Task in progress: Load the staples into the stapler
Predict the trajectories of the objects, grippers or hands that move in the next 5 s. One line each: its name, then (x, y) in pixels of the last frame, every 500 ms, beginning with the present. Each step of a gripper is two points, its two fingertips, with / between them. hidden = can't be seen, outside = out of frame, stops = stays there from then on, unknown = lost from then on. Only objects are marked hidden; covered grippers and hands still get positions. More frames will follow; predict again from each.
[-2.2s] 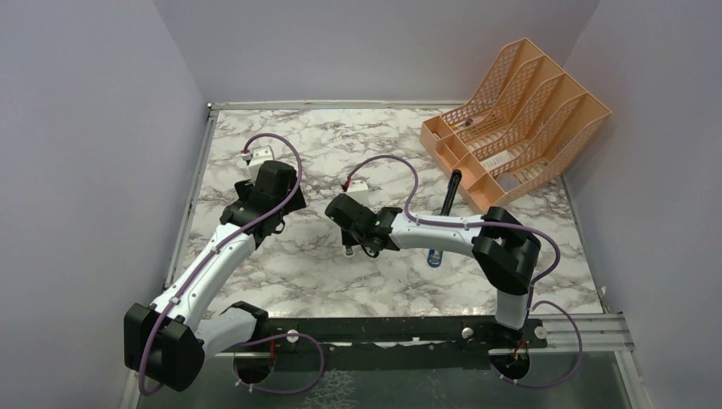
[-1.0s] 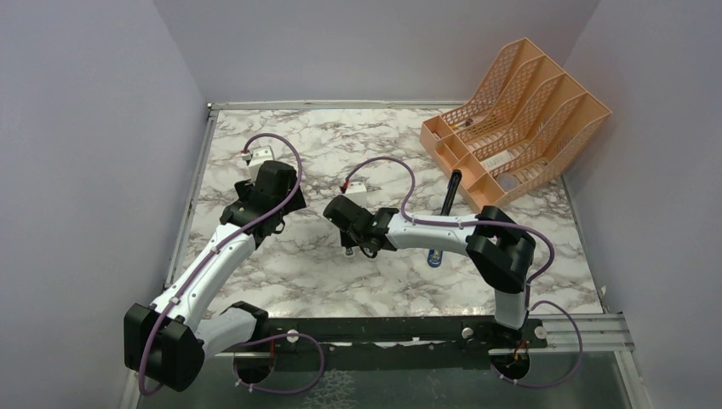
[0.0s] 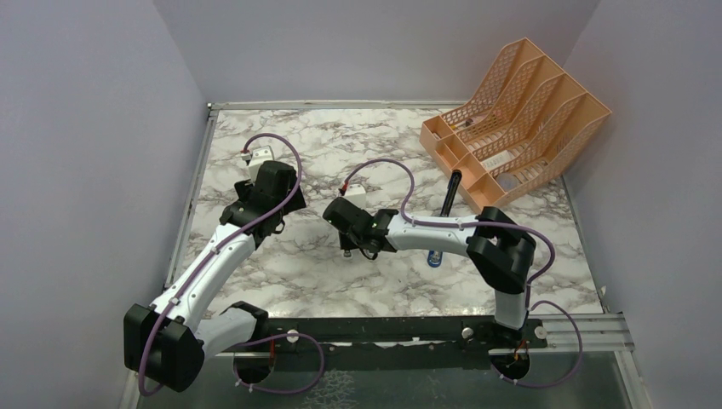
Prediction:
robot's left gripper: (261, 205)/(293, 196) (261, 205)/(293, 196) (270, 214)/(302, 205) (295, 238)/(321, 228) (327, 250)/(337, 244) (334, 251)/(339, 247) (340, 248)/(342, 246) (342, 247)/(342, 247) (342, 247)/(343, 247) (342, 247)/(343, 246) (336, 246)/(337, 246)
robot's right gripper: (342, 239)/(348, 238) (340, 239)/(350, 238) (341, 214)/(360, 212) (330, 197)/(350, 194) (336, 201)/(346, 198) (336, 203)/(346, 200) (335, 207)/(344, 205) (337, 214)/(346, 212) (339, 231)/(348, 228) (344, 251)/(352, 249) (342, 254)/(349, 252)

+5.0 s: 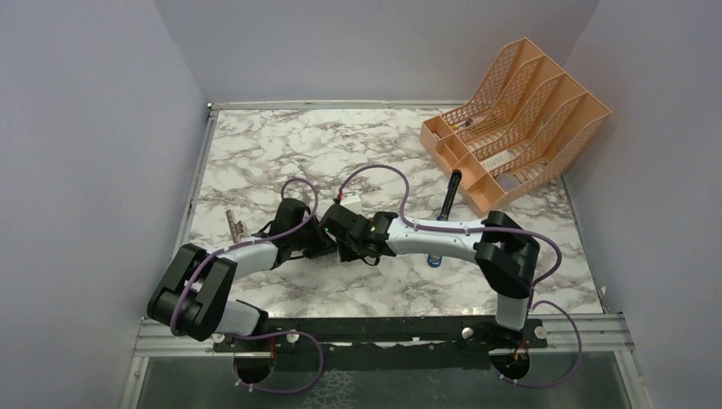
white stapler: hidden hidden (347, 243) hidden hidden hidden (328, 220) (328, 220) (328, 220) hidden hidden
robot's left gripper: (337, 246)/(338, 246) (324, 246)/(326, 245) (321, 244)/(322, 244) (316, 243)/(318, 242) (315, 243)/(317, 242) (301, 233)/(304, 231) (292, 230)/(299, 226) (308, 232)/(327, 222) (340, 247)/(353, 242) (353, 256)/(360, 254) (359, 252)/(364, 251)
robot's right gripper: (342, 254)/(349, 252) (339, 254)/(353, 250) (344, 247)/(357, 244) (342, 255)/(359, 251) (344, 257)/(355, 254) (330, 240)/(340, 238) (325, 231)/(342, 226) (355, 198)/(375, 197) (361, 216)/(378, 215) (363, 219)/(372, 219) (363, 223)/(371, 223)

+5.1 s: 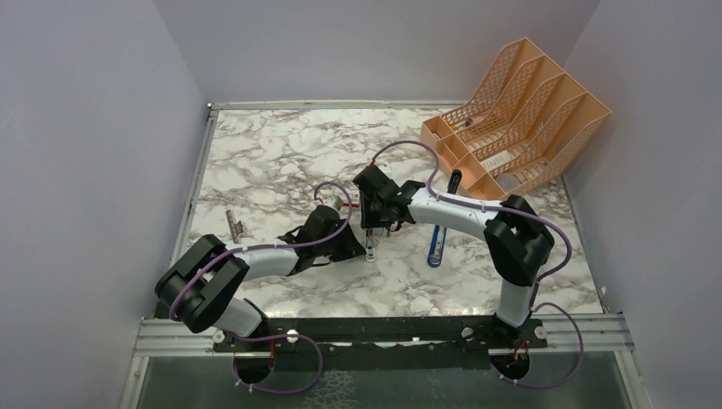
robot's left gripper: (360, 252)/(365, 250) (365, 251)/(366, 251) (365, 251)/(366, 251) (365, 251)/(366, 251) (365, 251)/(366, 251) (365, 251)/(366, 251) (363, 252)/(363, 252) (351, 248)/(355, 246) (343, 244)/(347, 243) (342, 246)/(345, 245) (336, 246)/(346, 242)
robot's right gripper: (363, 224)/(371, 224) (364, 229)/(371, 228) (364, 232)/(372, 231) (366, 239)/(374, 238) (366, 241)/(373, 240) (365, 244)/(372, 244) (365, 257)/(374, 256) (361, 256)/(378, 255) (367, 257)/(374, 257) (367, 260)/(374, 259) (356, 248)/(380, 245)

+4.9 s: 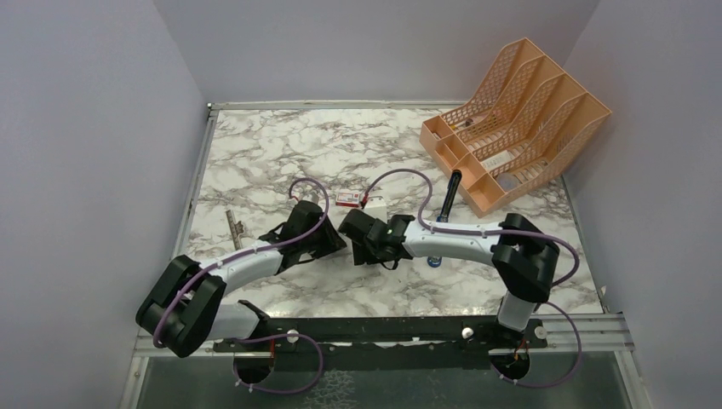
blue and black stapler: (444, 219) (444, 219) (444, 219) (444, 219) (444, 219) (444, 221) (444, 223) (444, 226) (449, 232) stops
robot's left gripper: (338, 247)/(345, 244) (328, 234)/(354, 227) (352, 209)/(378, 209) (384, 220)/(407, 222) (403, 236)/(419, 237) (411, 243)/(423, 245) (428, 254)/(434, 255) (433, 254)/(434, 254) (439, 250)/(440, 250) (446, 241)/(448, 241) (446, 237)/(448, 237)
robot's right gripper: (359, 257)/(378, 255) (389, 207)/(417, 209) (446, 173)/(478, 183) (446, 179)/(469, 186) (448, 174)/(465, 178) (453, 174)/(462, 175) (450, 184)/(459, 185) (450, 190)/(458, 191) (455, 213)/(463, 214) (457, 230)/(466, 231) (448, 249)/(456, 251)

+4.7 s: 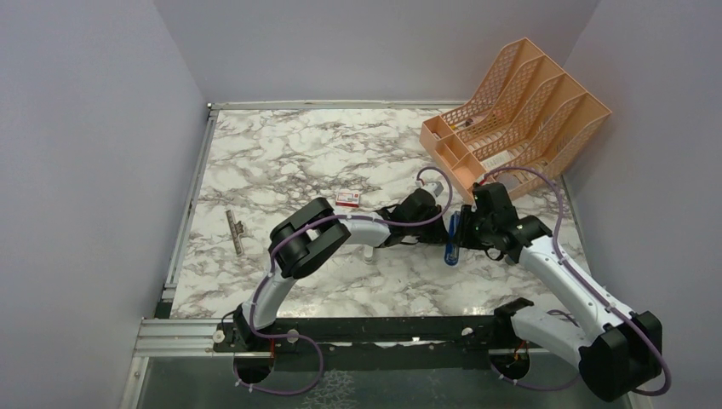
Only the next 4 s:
blue and black stapler: (453, 238) (452, 234) (451, 230) (452, 227) stops
robot's left gripper: (446, 239)/(448, 239) (444, 237)/(446, 237) (431, 235)/(433, 235) (425, 236)/(427, 237) (424, 237)/(427, 237) (423, 236)/(426, 236) (422, 235)/(426, 235) (412, 229)/(421, 231) (347, 201)/(381, 204)
robot's right gripper: (453, 241)/(462, 242) (446, 251)/(455, 253) (445, 243)/(453, 245) (445, 238)/(453, 240) (445, 221)/(464, 226) (449, 235)/(457, 237) (449, 232)/(458, 235) (448, 223)/(470, 228) (471, 198)/(504, 206)

